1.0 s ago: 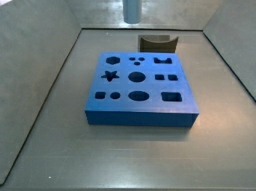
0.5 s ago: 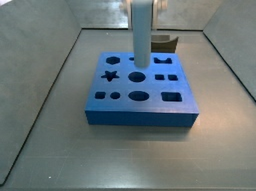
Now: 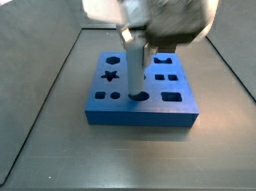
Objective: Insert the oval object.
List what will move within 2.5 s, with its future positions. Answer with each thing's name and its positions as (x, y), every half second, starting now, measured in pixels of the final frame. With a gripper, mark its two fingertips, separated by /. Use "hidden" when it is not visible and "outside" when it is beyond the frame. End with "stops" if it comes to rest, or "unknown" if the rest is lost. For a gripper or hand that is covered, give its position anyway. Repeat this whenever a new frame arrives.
gray-blue oval peg: (135, 65) (134, 69) (133, 69) (133, 69) (140, 74) (131, 87)
blue block with shaped holes: (141, 87) (141, 87) (141, 87) (141, 87) (141, 87) (134, 89)
gripper: (147, 64)/(130, 59) (144, 71)/(132, 63) (140, 73)/(135, 63) (138, 75)/(138, 64) (148, 81)/(150, 69) (131, 92)/(135, 80)

